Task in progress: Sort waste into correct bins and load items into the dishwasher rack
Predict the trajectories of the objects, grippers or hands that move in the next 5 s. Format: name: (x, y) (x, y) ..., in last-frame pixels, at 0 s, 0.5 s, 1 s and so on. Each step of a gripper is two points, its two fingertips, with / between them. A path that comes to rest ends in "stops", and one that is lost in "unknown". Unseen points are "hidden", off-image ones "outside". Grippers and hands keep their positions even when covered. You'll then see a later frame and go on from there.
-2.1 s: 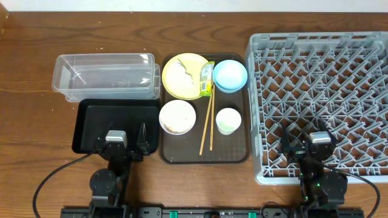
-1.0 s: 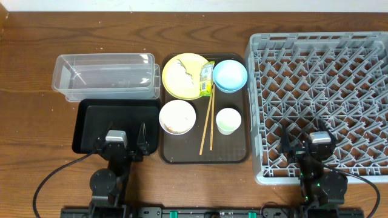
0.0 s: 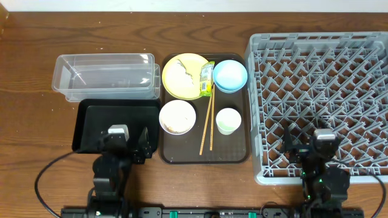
crumpled white napkin: (184, 71) (184, 71) (184, 71) (184, 71) hidden hidden hidden hidden (135, 87) hidden (135, 87)
robot's left gripper: (118, 130)/(145, 129) (120, 122)/(149, 119) (129, 111)/(156, 107) (140, 62)/(167, 61) (166, 67)/(190, 69) (171, 75)/(189, 76) (183, 77)/(184, 77) (155, 60)/(156, 60) (142, 57)/(157, 54) (183, 68)/(199, 71) (197, 80)/(212, 84)
robot's right gripper: (287, 124)/(320, 124) (287, 112)/(321, 113) (285, 108)/(318, 109) stops

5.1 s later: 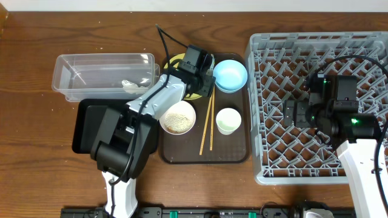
yellow-green snack wrapper: hidden hidden hidden (127, 73) (120, 74) stops
pinkish white bowl: (178, 117) (178, 117) (178, 117) (178, 117) (178, 117) (178, 117) (178, 117) (166, 117) (152, 117) (144, 119) (133, 116)
rice leftovers: (177, 123) (177, 123) (177, 123) (177, 123) (177, 123) (177, 123) (177, 123) (164, 124) (148, 124) (138, 127) (129, 133)
robot's left gripper: (197, 81)/(212, 86) (203, 86)/(206, 87) (181, 70)/(181, 70) (119, 74)/(128, 66) (146, 76)/(158, 72) (186, 109)/(199, 111) (192, 124)/(199, 125) (193, 123)/(194, 123) (169, 111)/(169, 111) (151, 115)/(151, 115) (135, 112)/(135, 111)

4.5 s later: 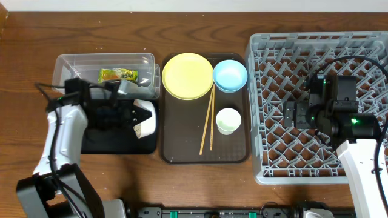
pinkish white bowl: (144, 119) (132, 116) (125, 115) (124, 116) (123, 115) (118, 112) (116, 109) (121, 104) (126, 106) (159, 102) (179, 111)
rice leftovers: (138, 128) (128, 134) (123, 136) (123, 136) (123, 134) (123, 133) stops
robot's left gripper: (150, 115)/(150, 115) (133, 111)/(134, 111) (125, 110)/(125, 110) (124, 109)/(124, 109) (123, 109)/(123, 109) (122, 106)/(122, 106) (120, 100)/(120, 100) (122, 98)/(122, 98) (124, 96)/(124, 96) (169, 99)/(169, 99) (199, 119)/(200, 119)

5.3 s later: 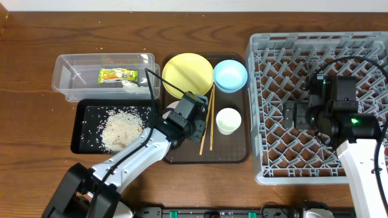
pale green-white cup: (228, 121) (228, 121) (228, 121) (225, 123) (213, 89) (222, 87) (235, 100) (235, 100) (241, 97) (286, 88) (332, 101)
robot's left gripper: (194, 122)/(202, 125) (197, 104)/(213, 110) (211, 114)/(222, 118) (216, 119)/(217, 120) (194, 69)/(195, 69) (222, 93)/(222, 93) (228, 100)/(228, 99) (228, 99)/(228, 99) (225, 99)/(226, 98) (181, 93)/(185, 92) (155, 106)/(160, 105)
robot's right gripper: (284, 112)/(316, 113) (284, 112)/(316, 113) (284, 112)/(316, 113) (284, 112)/(316, 113) (275, 94)/(306, 93) (236, 117)/(249, 96) (230, 117)/(238, 93) (231, 114)/(236, 96) (234, 110)/(240, 95) (270, 99)/(286, 95) (340, 111)/(360, 119)

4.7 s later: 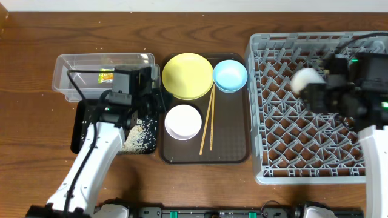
pale green-white cup: (307, 83) (354, 117) (361, 125) (361, 125) (361, 125) (363, 125) (365, 124) (361, 124) (357, 124) stops
robot's left gripper: (166, 99)/(171, 98) (153, 106)/(158, 105) (152, 106)/(158, 105) (152, 106)/(158, 105) (152, 106)/(158, 105) (152, 107)/(158, 106) (152, 108)/(158, 106) (150, 108)/(160, 106) (149, 108)/(161, 106) (139, 118)/(151, 114) (113, 129)/(128, 119)
robot's right gripper: (307, 95)/(327, 95) (356, 122)/(376, 132) (356, 123)/(373, 134) (358, 120)/(375, 131) (358, 119)/(375, 131) (361, 118)/(378, 129) (364, 118)/(381, 129) (350, 116)/(378, 135) (339, 104)/(362, 123) (270, 75)/(296, 72) (199, 102)/(217, 93)

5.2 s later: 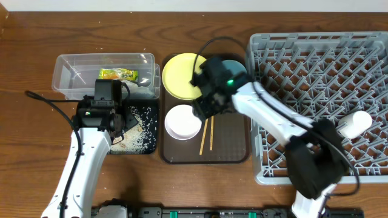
pinkish white bowl: (183, 122) (191, 122) (255, 32) (307, 30) (296, 44) (294, 48) hidden hidden hidden (267, 65) (267, 65)
robot's right gripper: (195, 115)/(208, 109) (207, 113)/(207, 113) (283, 28)/(283, 28) (322, 31)/(322, 31) (306, 43)/(306, 43) (305, 57)/(305, 57) (286, 70)/(286, 70) (270, 80)/(281, 78) (234, 52)/(251, 50) (214, 81)/(228, 76) (211, 99)/(224, 94)

